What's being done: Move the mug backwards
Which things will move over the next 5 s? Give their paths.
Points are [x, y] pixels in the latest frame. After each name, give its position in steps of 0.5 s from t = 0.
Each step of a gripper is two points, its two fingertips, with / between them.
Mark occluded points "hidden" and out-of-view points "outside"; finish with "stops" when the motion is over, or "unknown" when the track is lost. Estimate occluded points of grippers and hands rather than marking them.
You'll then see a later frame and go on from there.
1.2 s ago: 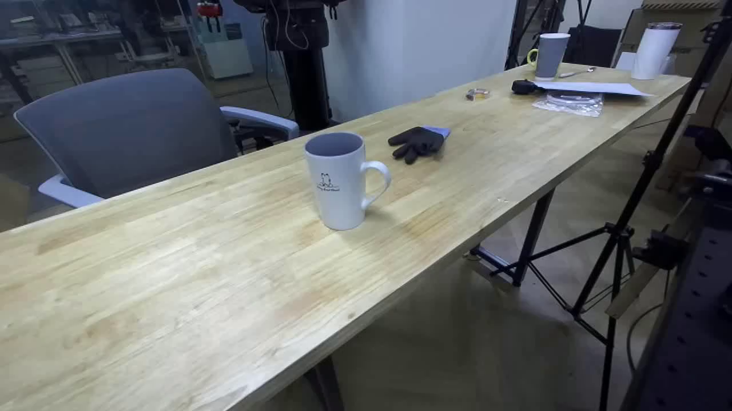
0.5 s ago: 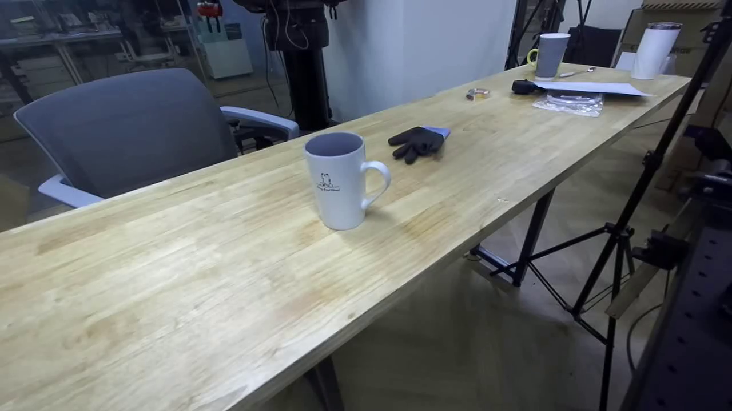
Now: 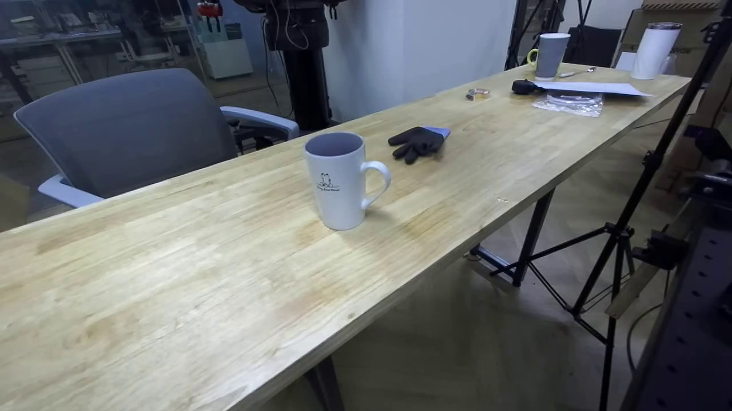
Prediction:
gripper: outside outside outside outside outside [312, 10]/[269, 15] [319, 80]/[283, 97] [312, 103]/[279, 126] [316, 121]/[285, 149] [329, 143]/[300, 173] [338, 152]/[313, 185]

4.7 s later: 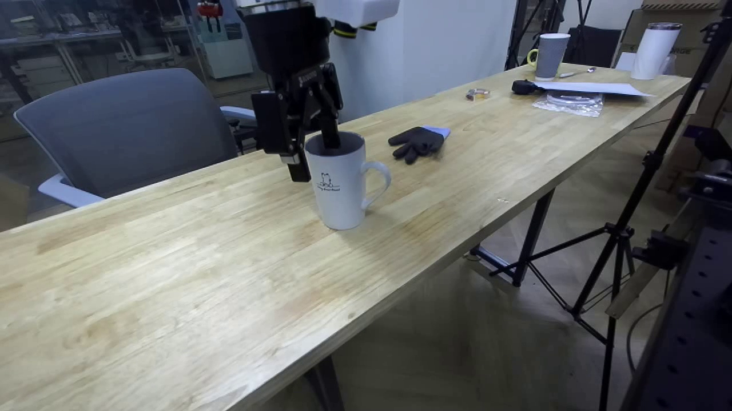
white mug with cat drawing: [341, 182] [341, 182] [341, 182] [349, 176] [359, 169] [353, 149] [360, 136] [369, 124] stops
gripper: [332, 148]/[304, 179] [341, 153]/[317, 187] [345, 167]/[328, 190] [350, 175]/[346, 180] [358, 176]/[355, 179] [342, 151]/[339, 154] [350, 139]/[347, 142] [364, 123]/[362, 125] [353, 118]/[350, 120] [351, 125]/[349, 127] [360, 123]/[357, 126]

